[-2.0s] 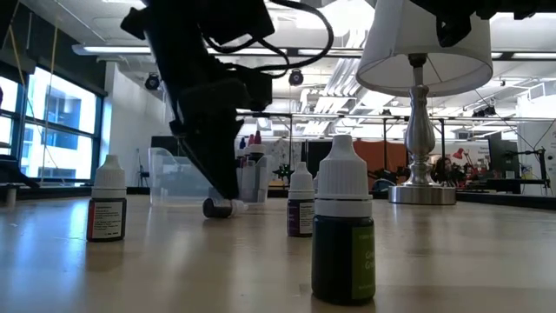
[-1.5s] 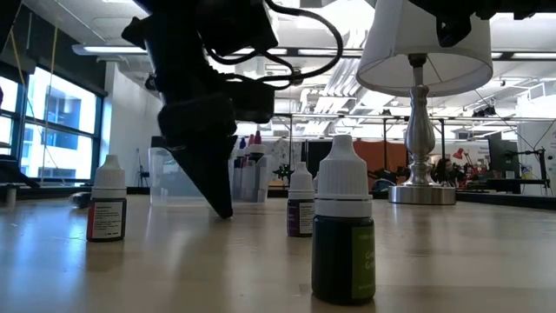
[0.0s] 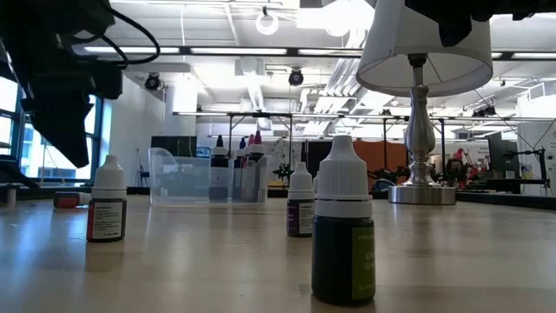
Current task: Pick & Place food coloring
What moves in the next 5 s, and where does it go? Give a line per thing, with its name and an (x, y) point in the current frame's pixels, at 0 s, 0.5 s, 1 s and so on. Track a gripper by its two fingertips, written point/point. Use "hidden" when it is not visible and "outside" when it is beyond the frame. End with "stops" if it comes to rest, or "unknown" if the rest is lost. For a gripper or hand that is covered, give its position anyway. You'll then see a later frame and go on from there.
small dropper bottle with red label: (73, 200) (73, 200) (75, 199) (127, 130) (185, 129) (179, 155) (173, 182) (171, 193) stops
robot's left gripper: (86, 161)/(88, 160) (75, 185)/(78, 187) (68, 206)/(68, 208) (123, 132)/(126, 133) (181, 130)/(183, 130) (169, 179)/(171, 182) (163, 100)/(165, 100) (163, 54)/(160, 47) (165, 70)/(162, 65) stops
robot's right gripper: outside outside/(402, 4) outside outside outside outside outside/(388, 1) (341, 19)/(338, 30) (307, 122)/(307, 130) (303, 178)/(304, 182) (309, 197)/(310, 199)

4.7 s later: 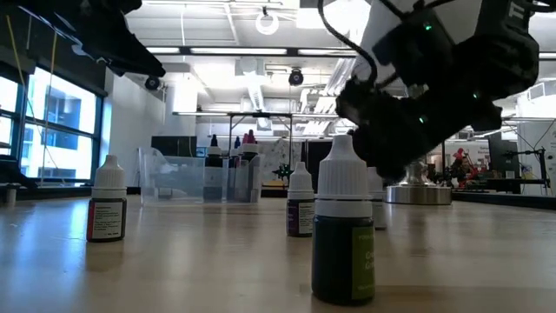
small dark dropper bottle with white cap: (321, 195) hidden (301, 210) (298, 208) (275, 183) (233, 127) (216, 145) (213, 192) (207, 196) stops
robot's left gripper: (164, 71)/(161, 65) (163, 73)/(160, 67) (163, 72)/(160, 67) (163, 72)/(159, 66) (162, 72)/(159, 66) (162, 72)/(159, 66) (166, 67)/(162, 60) (162, 69)/(158, 61) (38, 26)/outside outside outside
robot's right gripper: (311, 200)/(312, 203) (300, 170)/(300, 175) (284, 195)/(281, 196) (300, 220)/(298, 216) (290, 210)/(290, 210) (212, 95)/(216, 98) (215, 156)/(221, 156) (206, 154)/(218, 152) (196, 74)/(205, 77) (197, 70)/(205, 74) (191, 64)/(200, 72)

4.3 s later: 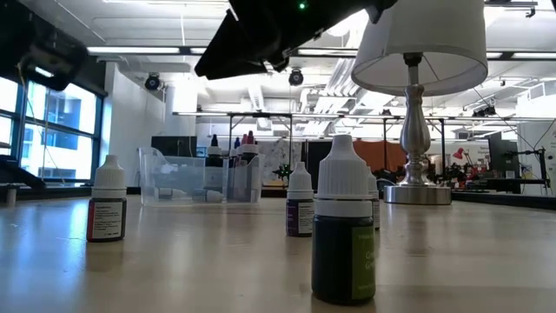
small dropper bottle with pinkish label: hidden hidden hidden hidden hidden hidden (180, 104) (189, 128) (196, 151) (202, 172) (208, 192)
robot's left gripper: outside outside outside outside outside (59, 144)/(32, 148) (185, 105)/(181, 109) (196, 136)/(195, 137) (193, 161)/(190, 163) (195, 123)/(193, 122) (168, 51)/(164, 42)
robot's right gripper: (197, 71)/(205, 74) (194, 67)/(203, 74) (191, 64)/(200, 72) (191, 64)/(200, 72) (191, 64)/(200, 72) (192, 66)/(201, 73) (190, 62)/(200, 70) (190, 60)/(199, 68) (189, 60)/(199, 68) (189, 57)/(199, 65) (232, 106)/(233, 119)

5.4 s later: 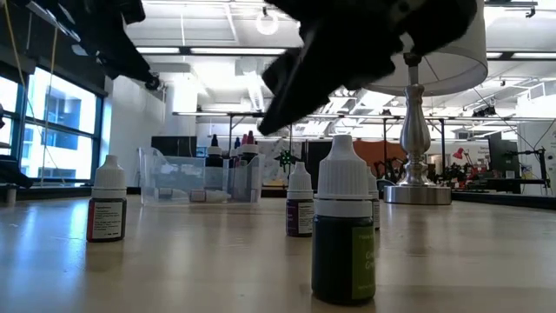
dropper bottle with purple label: (301, 200) (301, 200) (301, 200) (260, 177) (214, 116) (216, 139) (229, 185) (232, 195) stops
small dark dropper bottle with white cap: (367, 199) (367, 199) (363, 199) hidden hidden hidden hidden hidden hidden hidden (320, 197)
robot's left gripper: (152, 76)/(148, 67) (156, 72)/(152, 62) (158, 71)/(155, 61) (157, 72)/(154, 62) (158, 72)/(155, 63) (157, 74)/(153, 66) (155, 76)/(151, 68) (154, 76)/(151, 67) (155, 72)/(152, 62) (160, 67)/(157, 57) (159, 69)/(156, 58)
robot's right gripper: (276, 120)/(259, 129) (307, 174)/(284, 183) (297, 228)/(275, 229) (270, 213)/(265, 216) (188, 94)/(192, 95) (197, 154)/(202, 154) (188, 141)/(196, 141) (292, 110)/(283, 120) (360, 200)/(346, 201) (322, 200)/(314, 201) (304, 188)/(298, 191)

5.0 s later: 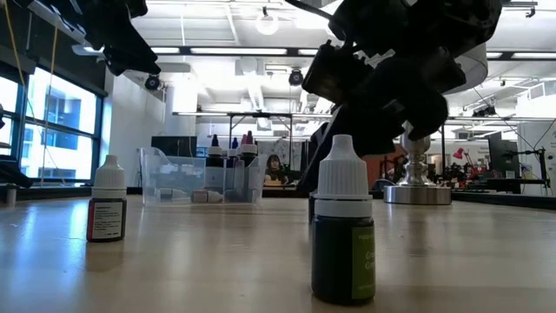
small dark dropper bottle with white cap: (320, 197) (319, 194) (252, 111) (210, 101) (216, 167) hidden hidden hidden hidden hidden hidden
dropper bottle with red and white label: (107, 199) (107, 199) (107, 199) (107, 199) (107, 199) (107, 199) (107, 199) (107, 199) (107, 199) (111, 199) (121, 197)
robot's left gripper: (159, 69)/(156, 58) (159, 69)/(156, 58) (159, 69)/(156, 58) (161, 71)/(159, 62) (160, 72)/(158, 63) (156, 76)/(153, 67) (155, 76)/(153, 68) (139, 13)/outside (119, 49)/(83, 21) (133, 104)/(84, 88) (157, 202)/(113, 202)
robot's right gripper: (304, 188)/(298, 191) (301, 191)/(298, 192) (240, 105)/(242, 107) (200, 94)/(204, 95) (208, 151)/(212, 151) (207, 154)/(214, 153) (183, 109)/(189, 111) (237, 27)/(239, 32) (253, 34)/(255, 39) (256, 16)/(257, 29) (261, 18)/(262, 32)

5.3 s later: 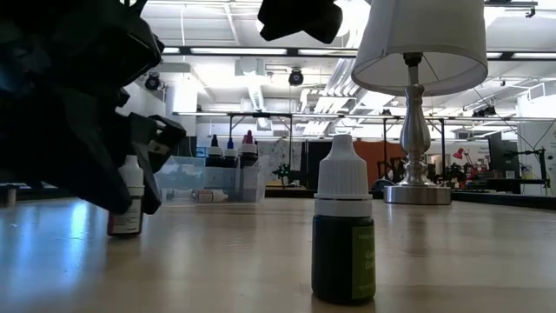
dropper bottle with red and white label: (127, 197) (189, 107) (197, 140) (194, 166) (194, 188) (194, 193) stops
dropper bottle with green label: (343, 222) (343, 222) (343, 222) (343, 222) (343, 222) (343, 222) (343, 222) (334, 220) (290, 210) (228, 178) (186, 126)
robot's left gripper: (153, 208)/(132, 209) (218, 87)/(217, 85) (203, 149)/(205, 149) (200, 166)/(202, 166) (203, 163)/(206, 163) (219, 78)/(218, 70) (217, 34)/(213, 22) (217, 35)/(214, 23) (215, 38)/(212, 26) (216, 41)/(214, 30) (202, 34)/(199, 23)
robot's right gripper: (262, 20)/(263, 33) (262, 20)/(263, 34) (262, 22)/(263, 35) (271, 52)/(273, 63) (261, 37)/(263, 51) outside/(285, 14) (334, 6)/(297, 51) (347, 129)/(274, 172) (293, 205)/(257, 208) (213, 177)/(207, 177) (180, 115)/(183, 116)

